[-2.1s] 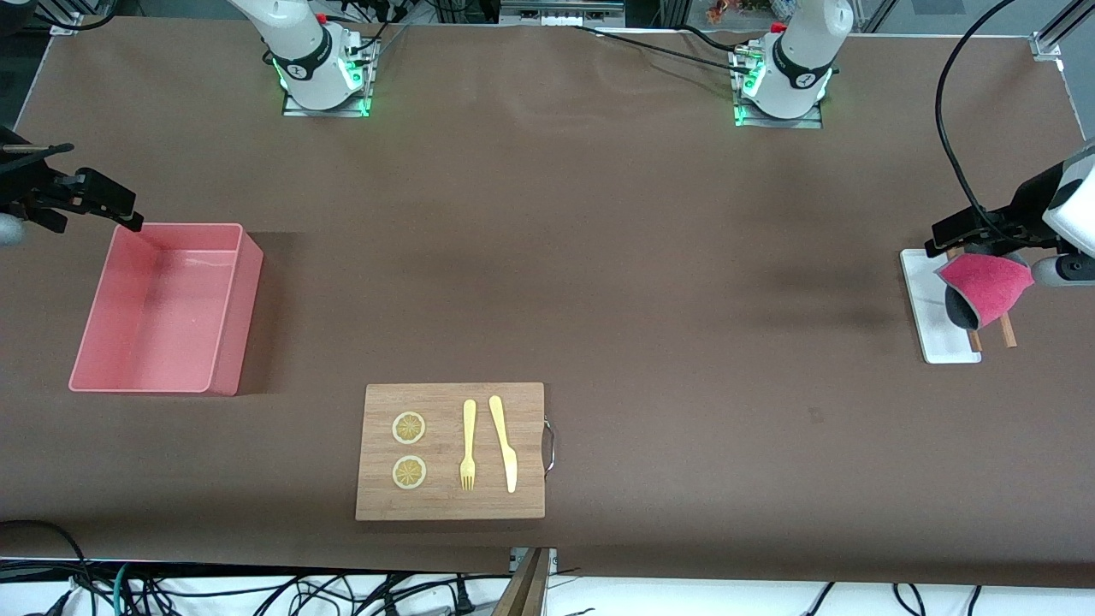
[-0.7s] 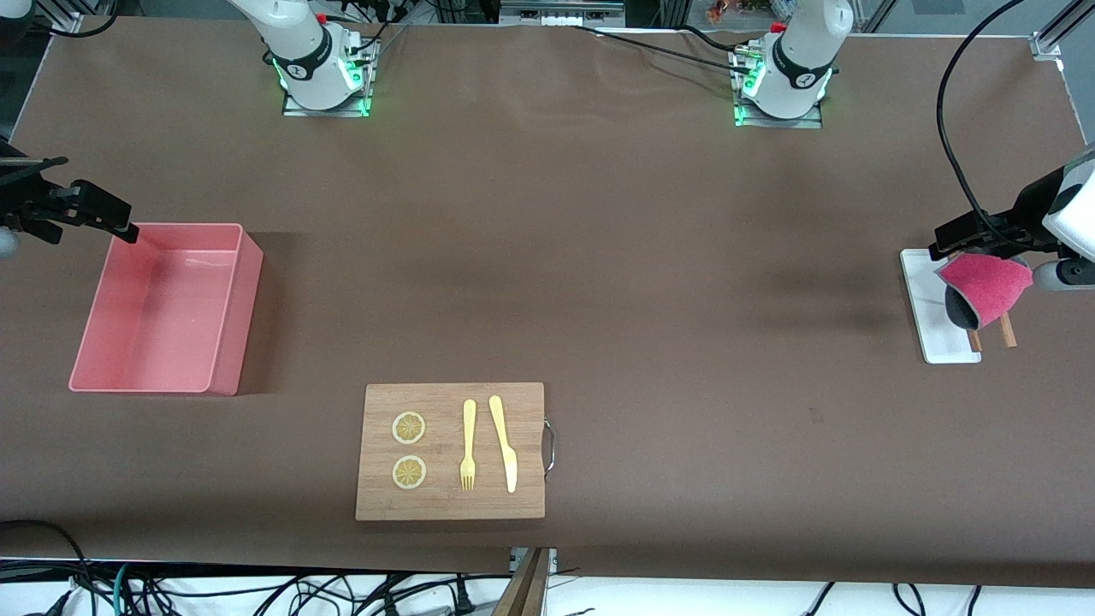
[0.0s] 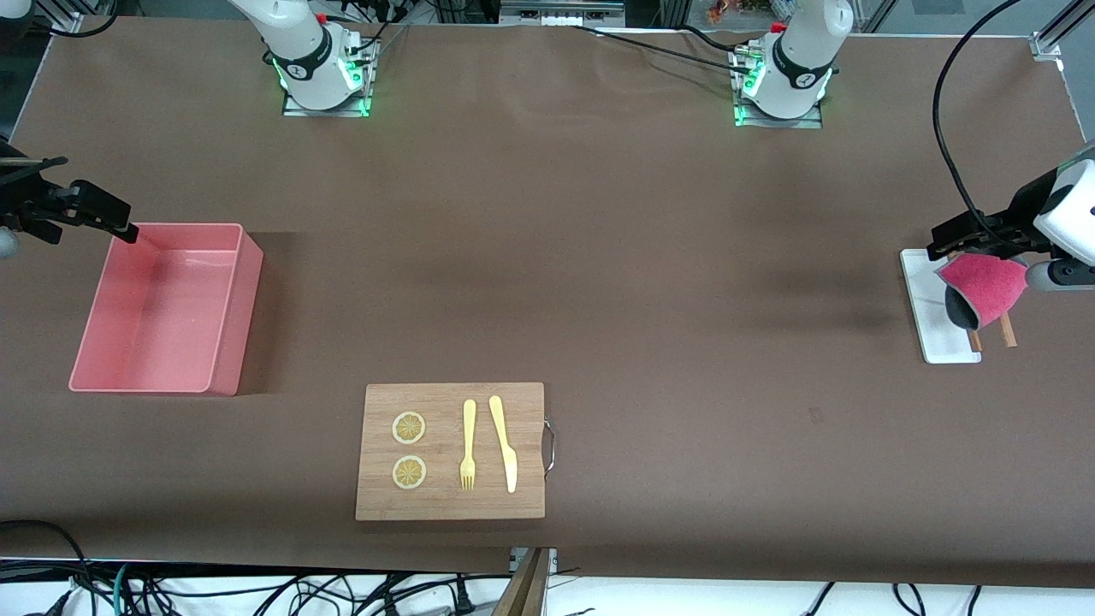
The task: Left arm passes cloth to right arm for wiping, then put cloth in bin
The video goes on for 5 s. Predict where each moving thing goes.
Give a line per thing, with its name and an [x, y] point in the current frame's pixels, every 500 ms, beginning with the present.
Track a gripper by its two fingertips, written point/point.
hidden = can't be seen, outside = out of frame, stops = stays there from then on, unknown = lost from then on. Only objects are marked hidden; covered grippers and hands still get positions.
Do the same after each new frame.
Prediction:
pink cloth: [985, 281] [985, 281] [985, 281] [985, 281] [985, 281] [984, 280] [980, 277] [978, 278] [961, 284] [820, 284] [647, 264]
robot's left gripper: [932, 253]/[998, 251] [937, 260]/[1004, 261] [957, 269]/[1023, 277] [979, 274]/[1034, 285] [975, 281]/[1024, 296] [977, 283]/[1021, 297] [994, 290]/[1001, 292] [996, 288]/[997, 289] [984, 282]/[985, 282] [841, 275]/[843, 276] [646, 255]/[647, 255]
robot's right gripper: [63, 238]/[132, 237] [63, 238]/[132, 237] [63, 238]/[132, 237] [63, 238]/[132, 237] [63, 238]/[133, 237] [64, 238]/[133, 237] [63, 238]/[133, 237] [63, 238]/[133, 237] [74, 244]/[142, 243] [118, 266]/[180, 267] [225, 284]/[269, 304]

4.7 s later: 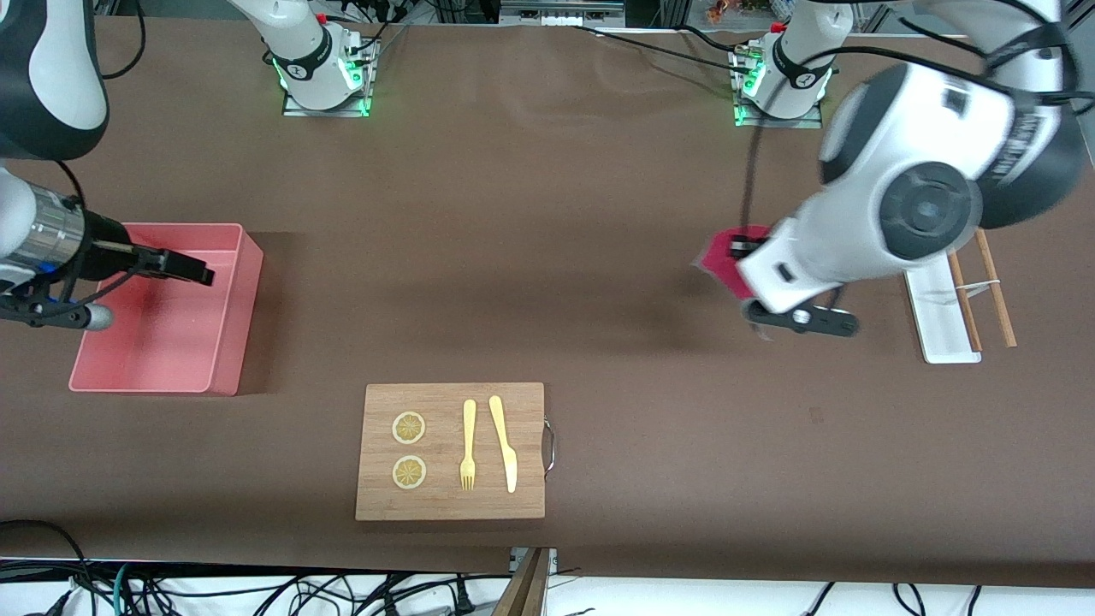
pink cloth: [743, 270] [571, 259] [467, 254] [397, 252] [395, 252] [400, 252] [406, 253] [410, 256] [411, 260] [406, 277] [412, 286]
robot's left gripper: [752, 260]/[753, 260] [577, 250]/[578, 250] [454, 244]/[455, 243] [398, 241]/[399, 240] [399, 244]/[399, 244] [400, 246]/[401, 245] [400, 246]/[401, 246] [402, 248]/[402, 247] [402, 251]/[405, 249] [417, 285]/[441, 263] [555, 316]/[592, 281]
robot's right gripper: [157, 272]/[211, 280] [282, 288]/[322, 316] [359, 285]/[390, 324] [370, 285]/[397, 326] [356, 279]/[383, 321] [357, 257]/[388, 297] [371, 247]/[393, 273] [386, 258]/[387, 258] [387, 258]/[387, 258] [388, 257]/[388, 257] [407, 252]/[407, 252]

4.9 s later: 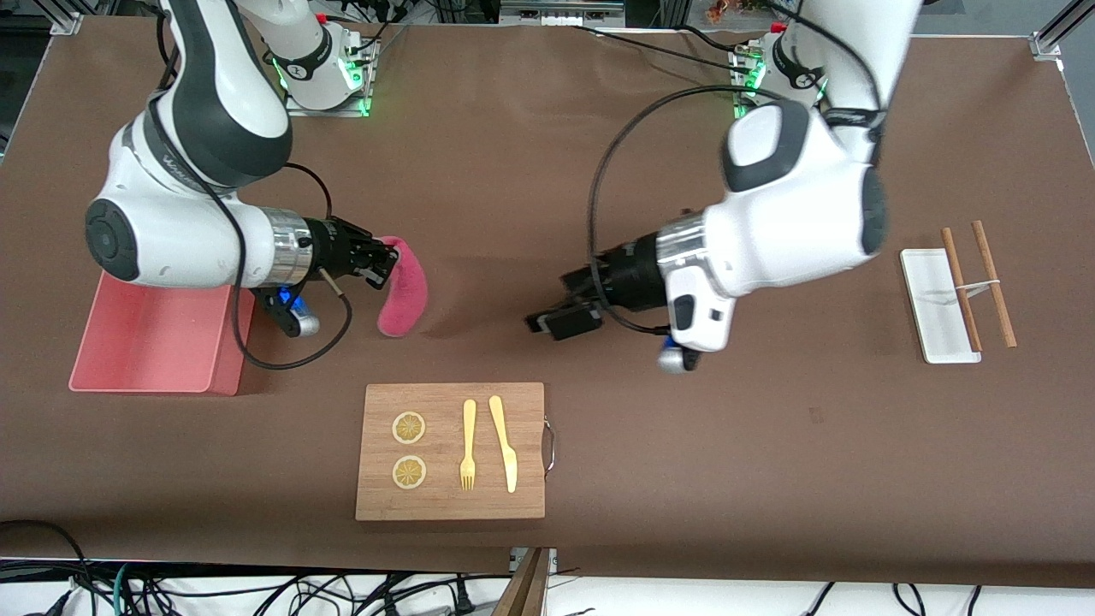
pink cloth: [402, 287] [485, 276] [485, 280] [479, 282] [439, 287] [368, 294] [331, 299] [357, 306] [422, 305] [440, 304] [443, 303]
robot's left gripper: [533, 320]/[567, 282] [723, 272]/[775, 255] [846, 212]/[909, 204] [884, 212]/[947, 207] [930, 222]/[997, 216] [978, 220]/[1048, 209] [981, 221]/[1053, 213] [980, 231]/[1052, 224] stops
robot's right gripper: [402, 253]/[402, 253] [451, 241]/[451, 241] [455, 249]/[455, 249] [440, 259]/[440, 259] [365, 279]/[365, 279] [296, 285]/[296, 285] [254, 298]/[254, 298] [345, 300]/[345, 300] [442, 297]/[442, 297] [486, 295]/[486, 295] [399, 305]/[399, 305]

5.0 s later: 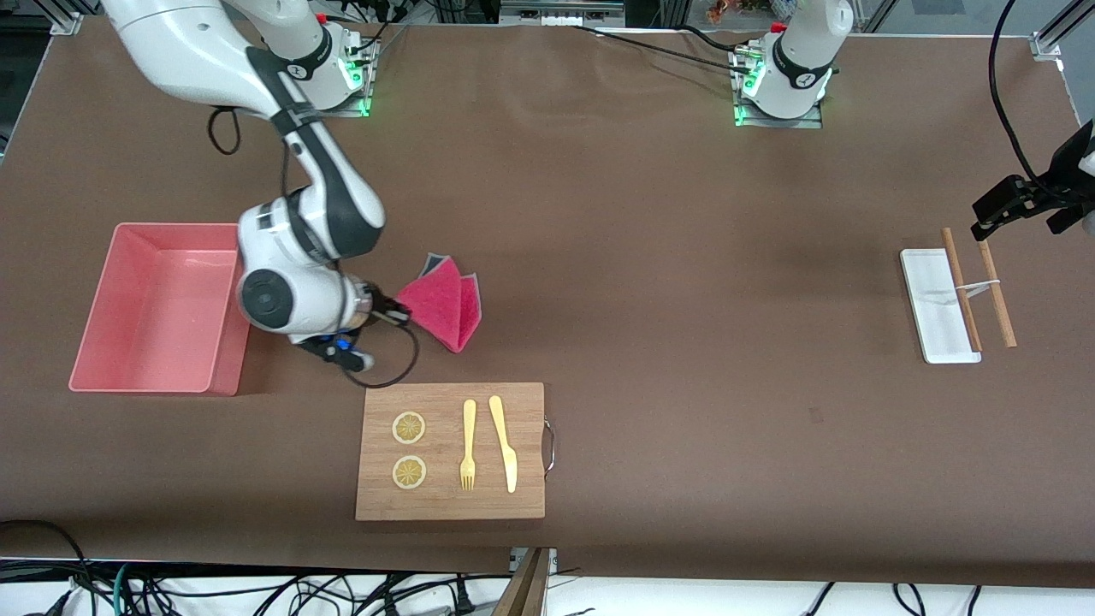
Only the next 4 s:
pink cloth: [441, 303] [377, 312] [315, 309] [216, 261] [145, 253] [153, 267] [180, 284] [189, 291] [190, 293]
robot's right gripper: [396, 305]/[396, 305] [303, 310]/[303, 310] [248, 294]/[248, 294] [159, 230]/[159, 230] [46, 213]/[46, 213] [101, 254]/[101, 254] [154, 298]/[154, 298] [110, 302]/[149, 297] [52, 254]/[119, 244]

